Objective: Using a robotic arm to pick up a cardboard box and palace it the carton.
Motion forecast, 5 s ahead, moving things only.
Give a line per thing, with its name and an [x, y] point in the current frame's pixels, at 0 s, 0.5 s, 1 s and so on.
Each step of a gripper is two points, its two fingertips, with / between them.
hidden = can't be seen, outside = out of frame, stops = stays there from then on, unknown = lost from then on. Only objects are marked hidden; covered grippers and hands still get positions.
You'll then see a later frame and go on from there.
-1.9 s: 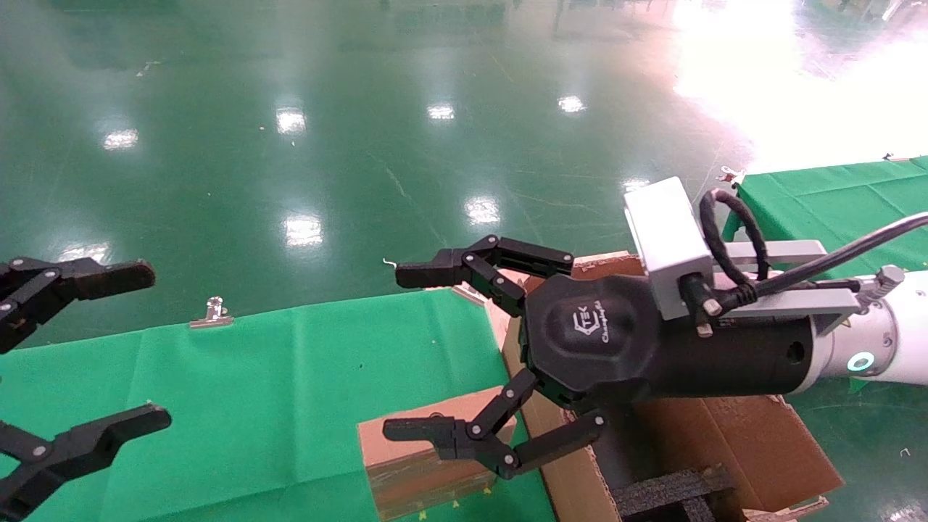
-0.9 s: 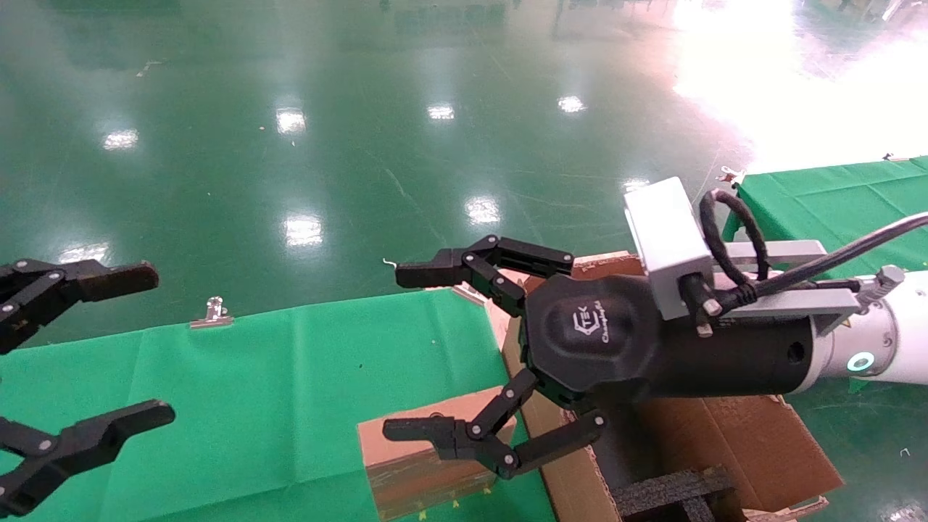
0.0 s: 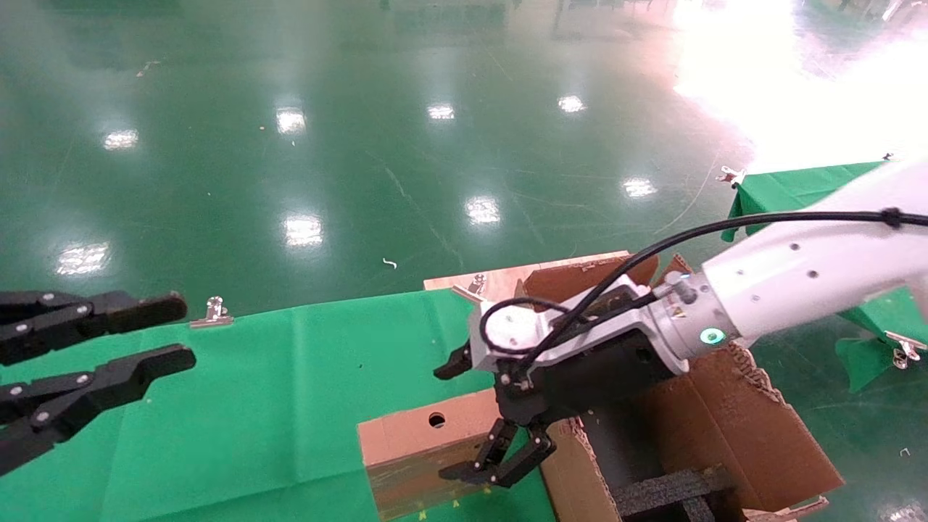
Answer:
small cardboard box with hole: [438, 454] [438, 454] [438, 454] [438, 454] [439, 459] [437, 427] [471, 371] [564, 315] [665, 285] [715, 331] [706, 344]
robot's left gripper: [75, 379]/[67, 322] [78, 356]/[76, 341] [77, 352]/[76, 344] [77, 367]/[72, 331] [66, 400]/[54, 309] [49, 426]/[35, 297] stops
robot's right gripper: [444, 470]/[436, 390] [466, 465]/[447, 395] [484, 464]/[457, 401] [485, 462]/[459, 403] [478, 456]/[459, 414] [468, 433]/[459, 411] [469, 294]/[463, 273] [542, 221]/[538, 200] [701, 272]/[701, 252] [756, 332]/[757, 312] [740, 340]/[748, 324]

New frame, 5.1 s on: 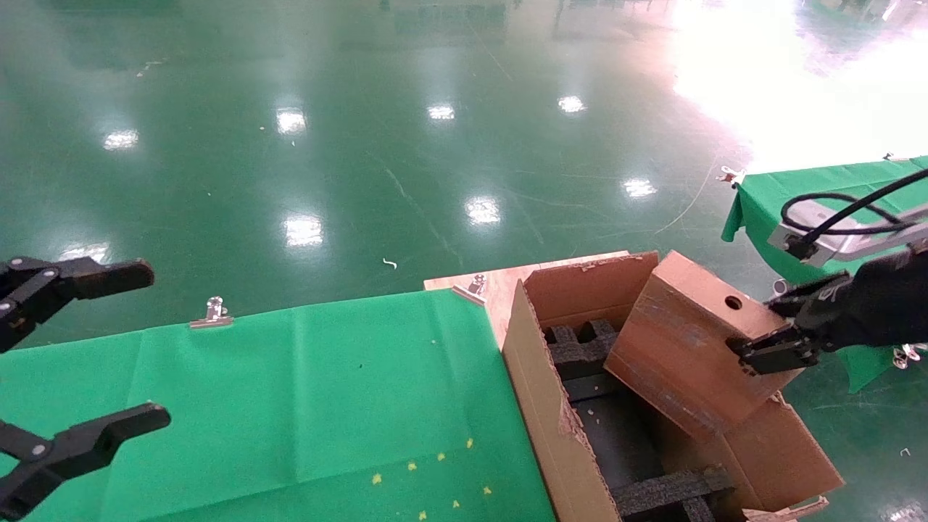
small cardboard box with hole: [702, 345] [713, 346] [724, 347] [726, 361] [721, 376] [712, 375] [704, 374] [696, 380] [690, 396] [687, 411] [684, 418]
robot's right gripper: [740, 342]/[749, 329] [743, 347]/[758, 339] [744, 340]/[759, 334] [741, 352]/[757, 347] [738, 358]/[755, 354] [733, 351]/[747, 347] [722, 357]/[735, 353] [711, 368]/[723, 364] [702, 393]/[714, 389] [698, 412]/[709, 408] [693, 423]/[704, 419]

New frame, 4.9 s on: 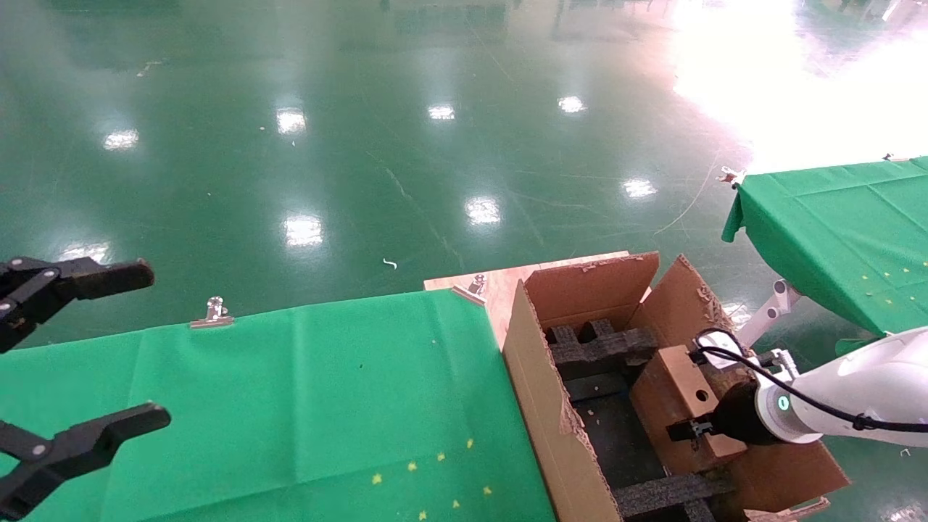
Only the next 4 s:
small cardboard box with hole: [684, 418] [683, 419] [677, 420] [657, 423] stops
robot's right gripper: [694, 422]/[705, 418] [691, 424]/[703, 420] [688, 418]/[710, 410] [666, 365]/[705, 352] [590, 261]/[637, 251] [556, 250]/[602, 240] [491, 292]/[532, 266] [429, 337]/[460, 290] [387, 382]/[406, 302]

